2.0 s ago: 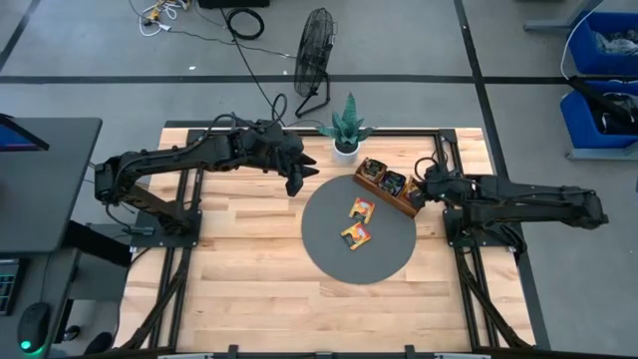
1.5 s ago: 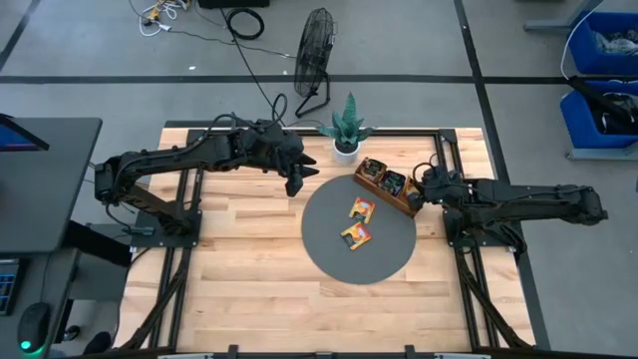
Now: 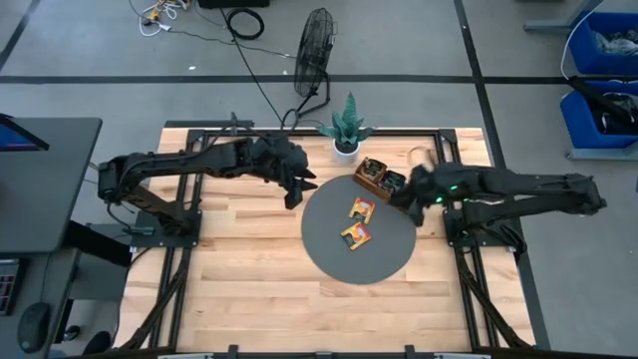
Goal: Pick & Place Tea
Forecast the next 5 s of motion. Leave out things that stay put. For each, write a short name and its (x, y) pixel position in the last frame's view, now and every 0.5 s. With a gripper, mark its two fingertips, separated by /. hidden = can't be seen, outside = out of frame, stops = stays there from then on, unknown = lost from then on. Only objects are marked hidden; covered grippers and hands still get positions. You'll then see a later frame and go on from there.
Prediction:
yellow-orange tea packet: (356, 235) (356, 235) (356, 235) (354, 235) (353, 232) (352, 220) (354, 176) (352, 148) (347, 147) (344, 147) (341, 151)
robot's left gripper: (315, 177)/(316, 186) (314, 178)/(316, 187) (315, 181)/(317, 190) (315, 181)/(317, 190) (315, 181)/(317, 189) (315, 180)/(317, 188) (327, 165)/(331, 172) (332, 150)/(338, 157) (331, 147)/(338, 155) (336, 155)/(337, 156) (336, 158)/(336, 158)
robot's right gripper: (388, 202)/(389, 196) (366, 230)/(366, 223) (362, 238)/(365, 229) (362, 236)/(364, 227) (363, 234)/(363, 233) (360, 222)/(360, 222) (363, 171)/(363, 171) (356, 150)/(356, 150) (351, 151)/(351, 151) (348, 153)/(348, 153) (345, 161)/(348, 157)

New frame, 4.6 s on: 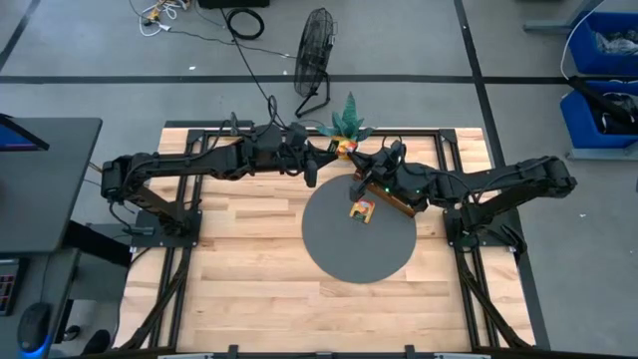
yellow-orange tea packet: (343, 148) (341, 152) (333, 181) (325, 201) (322, 207) (321, 211) (321, 211) (320, 208) (331, 196) (359, 175) (389, 172)
robot's left gripper: (337, 155)/(337, 156) (336, 161)/(336, 161) (327, 192)/(327, 192) (316, 200)/(316, 200) (315, 206)/(315, 206) (312, 209)/(311, 209) (312, 208)/(312, 209) (311, 208)/(311, 209) (312, 204)/(312, 206) (317, 195)/(317, 198) (332, 184)/(332, 187)
robot's right gripper: (348, 153)/(348, 153) (348, 162)/(351, 157) (351, 180)/(353, 168) (326, 196)/(326, 186) (317, 203)/(317, 193) (317, 202)/(316, 192) (313, 208)/(313, 199) (313, 203)/(313, 202) (317, 191)/(317, 191) (356, 165)/(356, 165) (393, 161)/(393, 161)

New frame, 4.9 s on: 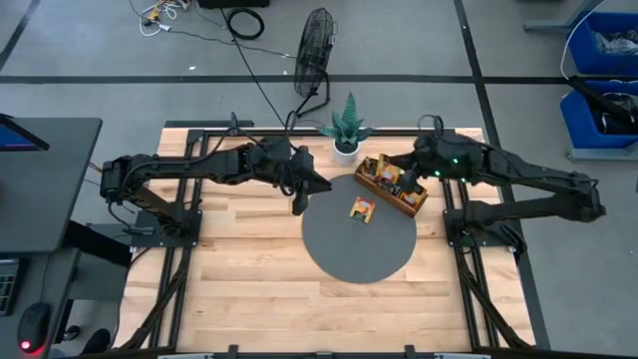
yellow-orange tea packet: (388, 171) (394, 177) (400, 181) (406, 184) (412, 187) (412, 190) (412, 193) stops
robot's left gripper: (330, 185)/(330, 189) (338, 190)/(338, 194) (341, 194)/(341, 198) (341, 192)/(341, 195) stops
robot's right gripper: (389, 159)/(389, 159) (398, 167)/(398, 167) (404, 170)/(404, 170) (418, 173)/(418, 173) (418, 177)/(418, 177) (416, 183)/(416, 183) (415, 186)/(415, 186) (413, 190)/(413, 190) (410, 193)/(416, 188) (391, 205)/(396, 194) (369, 214)/(373, 203)

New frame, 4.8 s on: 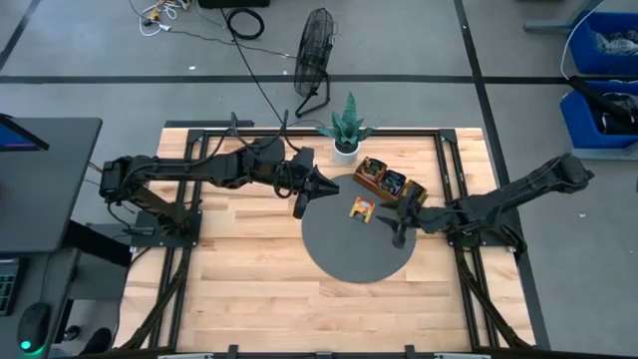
yellow-orange tea packet: (362, 209) (362, 209) (362, 208) (363, 207) (364, 207) (364, 206) (358, 203) (357, 191) (356, 171) (354, 146) (350, 137)
robot's left gripper: (339, 189)/(339, 192) (337, 191)/(336, 195) (335, 196)/(335, 199) (335, 196)/(335, 200) (335, 196)/(335, 200) (335, 196)/(335, 200) (335, 197)/(335, 201) (329, 189)/(329, 193) (326, 162)/(326, 165) (328, 152)/(329, 155) (340, 153)/(345, 163)
robot's right gripper: (376, 216)/(380, 205) (362, 212)/(366, 202) (359, 208)/(363, 198) (363, 207)/(367, 198) (365, 209)/(367, 203) (367, 207)/(367, 207) (358, 203)/(358, 203) (352, 203)/(352, 203) (361, 162)/(361, 162) (356, 144)/(356, 144) (352, 134)/(352, 134)

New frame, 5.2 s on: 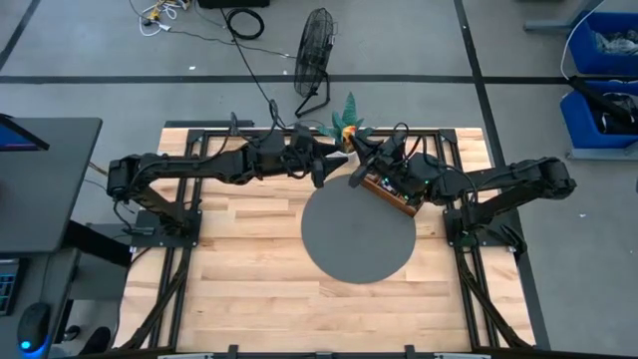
yellow-orange tea packet: (349, 138) (345, 139) (342, 141) (339, 143) (334, 162) (322, 190) (317, 202) (316, 206) (316, 206) (339, 184) (370, 177)
robot's left gripper: (341, 149)/(347, 160) (341, 145)/(348, 156) (338, 146)/(346, 155) (341, 149)/(341, 149) (331, 166)/(331, 166) (313, 198)/(313, 198) (308, 208)/(308, 208) (308, 208)/(308, 208) (308, 210)/(308, 210) (304, 207)/(304, 212) (301, 196)/(302, 202)
robot's right gripper: (351, 136)/(351, 136) (345, 141)/(345, 141) (346, 139)/(346, 139) (345, 140)/(345, 140) (345, 152)/(352, 142) (326, 183)/(327, 169) (309, 202)/(308, 189) (308, 204)/(307, 193) (307, 199)/(307, 199) (321, 179)/(321, 179) (372, 164)/(372, 164)

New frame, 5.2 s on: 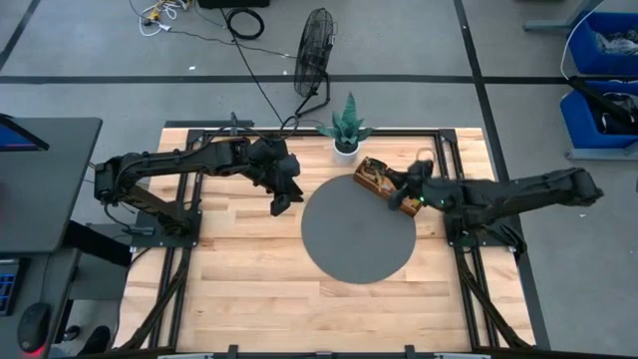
yellow-orange tea packet: (384, 178) (380, 174) (372, 168) (361, 173) (360, 173) (357, 186) (352, 193) (351, 193) (362, 185) (390, 168) (410, 188)
robot's left gripper: (302, 195)/(302, 201) (325, 175)/(326, 181) (348, 162)/(348, 168) (356, 166)/(354, 177) (355, 172)/(355, 173) (350, 187)/(350, 187) (347, 193)/(347, 193) (346, 194)/(346, 194) (345, 192)/(345, 196) (340, 189)/(340, 193) (340, 188)/(340, 192)
robot's right gripper: (384, 171)/(384, 171) (387, 165)/(387, 165) (379, 158)/(379, 158) (368, 163)/(368, 163) (366, 164)/(366, 164) (367, 173)/(370, 162) (356, 194)/(358, 180) (354, 191)/(355, 186) (355, 184)/(355, 184) (391, 164)/(391, 164) (411, 189)/(411, 189)

